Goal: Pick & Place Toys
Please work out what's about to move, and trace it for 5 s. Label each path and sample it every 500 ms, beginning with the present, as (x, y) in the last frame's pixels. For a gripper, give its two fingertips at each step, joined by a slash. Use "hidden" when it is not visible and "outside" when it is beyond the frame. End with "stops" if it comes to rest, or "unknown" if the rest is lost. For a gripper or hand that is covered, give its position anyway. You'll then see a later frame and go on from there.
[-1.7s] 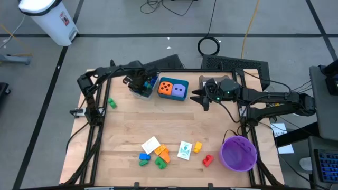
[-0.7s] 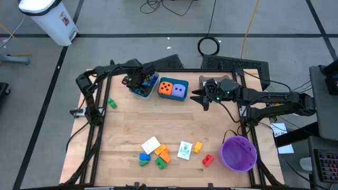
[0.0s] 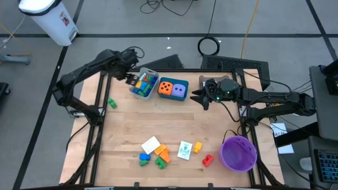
green toy brick: (112, 103) (112, 103) (112, 103) (112, 103) (112, 103) (112, 104) (112, 104) (114, 103) (116, 102) (120, 101) (120, 100)
robot's left gripper: (120, 79)/(128, 83) (110, 93)/(118, 94) (106, 103)/(114, 102) (105, 102)/(114, 101) (106, 102)/(114, 102) (102, 102)/(109, 101) (104, 103)/(107, 103) (103, 105)/(106, 104) (109, 104)/(112, 104) (114, 102)/(116, 102) (122, 97)/(124, 98)

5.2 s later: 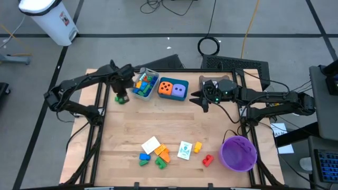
green toy brick: (120, 100) (120, 100) (121, 101) (121, 101) (121, 101) hidden hidden (128, 99) (136, 86) (140, 85) (142, 86)
robot's left gripper: (121, 95)/(122, 97) (119, 99)/(118, 101) (119, 97)/(116, 105) (120, 99)/(116, 107) (121, 100)/(118, 107) (121, 102)/(119, 106) (122, 103)/(121, 107) (127, 101)/(127, 105) (136, 86)/(136, 91) (144, 80)/(146, 84) (141, 83)/(142, 87)
robot's right gripper: (189, 99)/(191, 95) (189, 95)/(192, 91) (189, 95)/(192, 90) (189, 95)/(192, 91) (189, 95)/(192, 91) (189, 95)/(192, 91) (189, 95)/(192, 91) (189, 95)/(192, 91) (189, 95)/(192, 91) (190, 92)/(193, 88) (190, 91)/(193, 88)

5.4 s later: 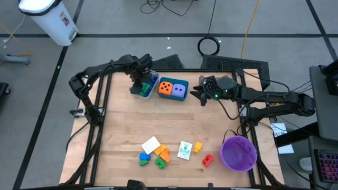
robot's left gripper: (141, 85)/(140, 89) (139, 91)/(138, 95) (139, 90)/(138, 94) (140, 86)/(137, 93) (147, 75)/(146, 82) (141, 77)/(143, 83) (159, 94)/(162, 99) (176, 85)/(176, 91) (157, 106)/(156, 115) (155, 117)/(151, 128) (161, 112)/(159, 123)

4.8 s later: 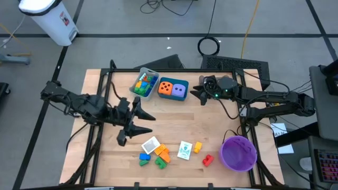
yellow toy brick: (198, 147) (198, 147) (198, 147) (198, 147) (198, 147) (198, 147) (198, 147) (198, 147) (196, 148) (193, 143) (180, 112)
robot's left gripper: (156, 119)/(153, 130) (167, 103)/(166, 113) (168, 106)/(166, 116) (166, 112)/(163, 123) (156, 111)/(152, 121) (156, 116)/(154, 125) (156, 114)/(154, 123) (156, 114)/(154, 123) (156, 113)/(155, 122) (156, 112)/(155, 121) (158, 106)/(157, 113)
robot's right gripper: (190, 91)/(193, 88) (190, 89)/(192, 86) (190, 85)/(190, 82) (184, 113)/(184, 107) (186, 141)/(181, 134) (199, 147)/(192, 143) (200, 148)/(193, 145) (202, 148)/(195, 145) (200, 147)/(195, 144) (197, 142)/(193, 140) (181, 115)/(179, 110)

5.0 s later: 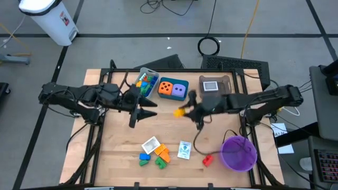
yellow toy brick: (180, 112) (177, 99) (176, 99) (176, 99) (176, 99) (174, 96) (166, 85) (149, 77) (145, 76) stops
robot's left gripper: (158, 106)/(157, 113) (172, 98)/(173, 108) (175, 93)/(176, 103) (177, 93)/(178, 102) (177, 95)/(178, 101) (177, 95)/(178, 100) (170, 82)/(172, 88) (148, 72)/(150, 77) (144, 71)/(147, 73) stops
robot's right gripper: (181, 115)/(179, 110) (177, 103)/(177, 97) (176, 105)/(176, 99) (176, 104)/(175, 98) (176, 104)/(176, 98) (176, 105)/(175, 97) (181, 96)/(181, 86) (183, 97)/(183, 86) (182, 102)/(183, 93) (181, 103)/(182, 95) (182, 99)/(183, 91)

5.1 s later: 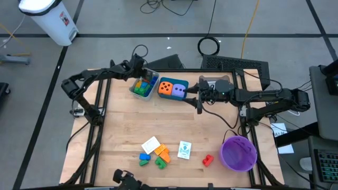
robot's left gripper: (143, 71)/(147, 72) (145, 70)/(151, 72) (153, 78)/(157, 81) (157, 92)/(159, 99) (148, 107)/(149, 115) (143, 135)/(144, 145) (141, 155)/(140, 165) (144, 160)/(145, 170) (142, 161)/(144, 170) (143, 160)/(144, 169) (148, 158)/(146, 168)
robot's right gripper: (182, 99)/(183, 91) (182, 99)/(183, 91) (182, 100)/(183, 92) (183, 117)/(183, 108) (184, 123)/(184, 113) (184, 119)/(184, 109) (183, 119)/(183, 109) (183, 119)/(183, 109) (185, 120)/(185, 110) (186, 120)/(186, 111) (187, 121)/(187, 111)

